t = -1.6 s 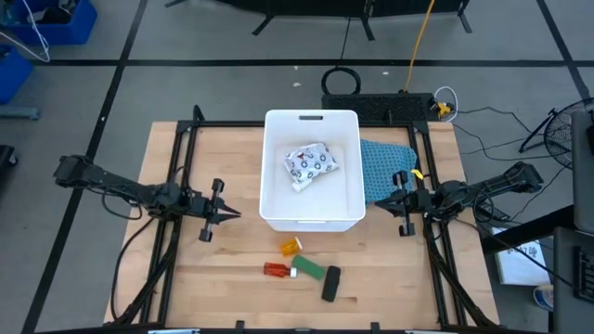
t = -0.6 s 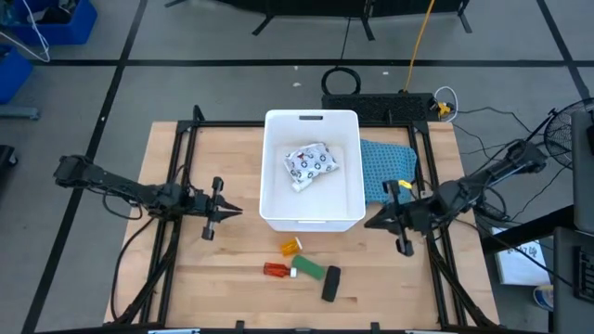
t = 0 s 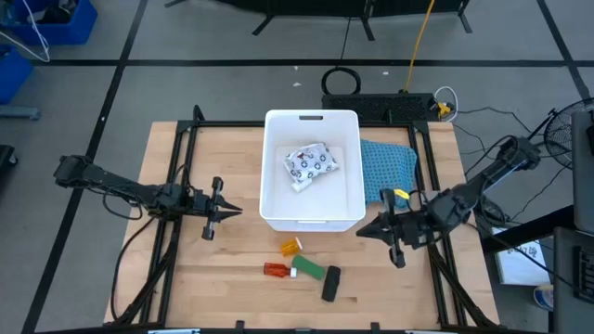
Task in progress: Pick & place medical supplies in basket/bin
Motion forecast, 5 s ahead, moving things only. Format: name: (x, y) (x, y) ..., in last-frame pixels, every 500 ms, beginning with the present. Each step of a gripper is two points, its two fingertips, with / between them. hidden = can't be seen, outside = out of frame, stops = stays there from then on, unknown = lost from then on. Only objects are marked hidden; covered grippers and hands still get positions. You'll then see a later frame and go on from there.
black bandage roll: (331, 284) (331, 284) (331, 284) (331, 284) (331, 284) hidden hidden hidden (349, 283) (365, 264) (362, 249)
robot's left gripper: (243, 210)/(242, 213) (243, 210)/(242, 213) (243, 207)/(243, 210) (244, 201)/(244, 204) stops
robot's right gripper: (358, 234)/(358, 234) (343, 266)/(343, 265) (339, 327)/(334, 309) (335, 316)/(328, 298) (338, 297)/(325, 285) (340, 294)/(325, 288) (335, 288)/(324, 281) (327, 297)/(324, 293) (358, 288)/(354, 282) (368, 265)/(364, 259) (365, 257)/(361, 251)

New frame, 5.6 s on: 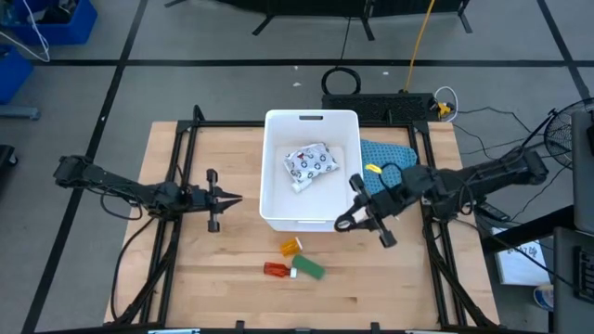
black bandage roll: (344, 224) (306, 167) (310, 169) (315, 172) (319, 175) (323, 178) (328, 181) stops
white gauze roll: (302, 184) (302, 184) (302, 184) (302, 184) (301, 184) (300, 184) (299, 184) (289, 191) stops
robot's right gripper: (342, 228)/(339, 222) (307, 170)/(306, 165) (308, 152)/(307, 148) (319, 174)/(317, 170) (327, 185)/(325, 182) (325, 184)/(321, 177) (326, 180)/(320, 170) (322, 178)/(316, 167) (321, 160)/(317, 148) (312, 148)/(310, 137) (305, 153)/(304, 149)

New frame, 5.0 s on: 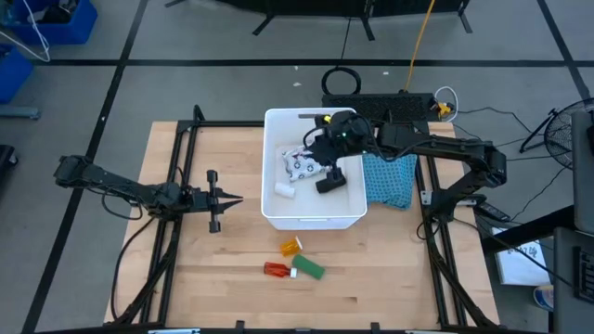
robot's left gripper: (243, 198)/(243, 200) (243, 198)/(243, 200) (243, 198)/(243, 200) (242, 191)/(243, 194) (239, 184)/(240, 186) (239, 184)/(240, 186) (240, 184)/(240, 186) (240, 182)/(241, 184) (246, 206)/(246, 209) (266, 233)/(266, 235) (275, 256)/(274, 273)
robot's right gripper: (305, 153)/(304, 149) (302, 161)/(302, 161) (326, 161)/(326, 161) (373, 161)/(373, 161) (375, 183)/(375, 183) (375, 202)/(375, 202) (382, 205)/(382, 205) (386, 206)/(386, 206) (389, 209)/(389, 209) stops

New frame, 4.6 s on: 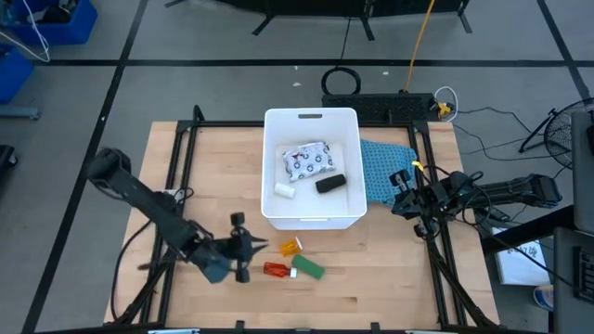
red bottle with white cap: (279, 270) (279, 270) (279, 270) (279, 270) (278, 271) (273, 274) (250, 253) (220, 198) (227, 167) (271, 159) (316, 179)
robot's left gripper: (269, 240)/(269, 244) (274, 257)/(273, 277) (275, 265)/(274, 284) (277, 260)/(276, 283) (279, 258)/(277, 279) (274, 269)/(272, 277) (254, 246)/(252, 258) (225, 194)/(226, 206) (218, 165)/(220, 176) (284, 147)/(288, 159) (314, 180)/(315, 189)

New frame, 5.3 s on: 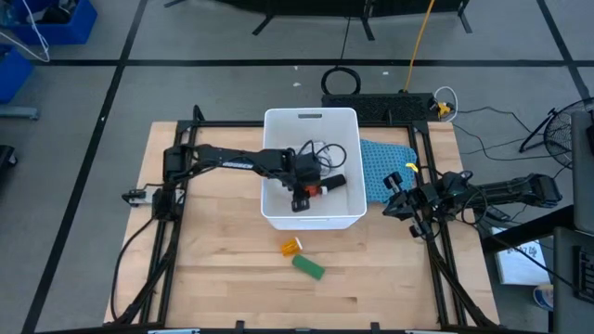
robot's left gripper: (307, 187)/(308, 196) (310, 184)/(310, 201) (284, 157)/(283, 177) (250, 181)/(250, 181) (245, 188)/(245, 189) (245, 188)/(246, 190) (246, 189)/(246, 191) (245, 187)/(245, 187) (244, 183)/(244, 186) stops
robot's right gripper: (383, 214)/(383, 214) (384, 214)/(384, 214) (384, 210)/(384, 210) (377, 208)/(377, 208) (371, 203)/(371, 203) (384, 195)/(384, 195) (361, 223)/(361, 218) (306, 290)/(307, 271) (298, 277)/(303, 262) (308, 274)/(314, 261) (314, 276)/(318, 264)

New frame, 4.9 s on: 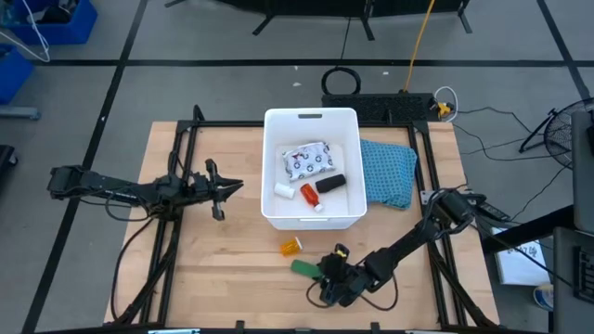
green bandage roll: (307, 269) (305, 271) (304, 280) (304, 292) (303, 304) (303, 228) (303, 131) (299, 157) (300, 164) (305, 173) (310, 180)
robot's right gripper: (313, 277)/(317, 265) (312, 275)/(312, 272) (311, 284)/(311, 279) (311, 294)/(311, 289) (310, 302)/(309, 297) (314, 261)/(314, 257) (310, 137)/(311, 134) (303, 164)/(303, 162) (307, 166)/(307, 160) (316, 160)/(318, 147) (375, 162)/(375, 161)

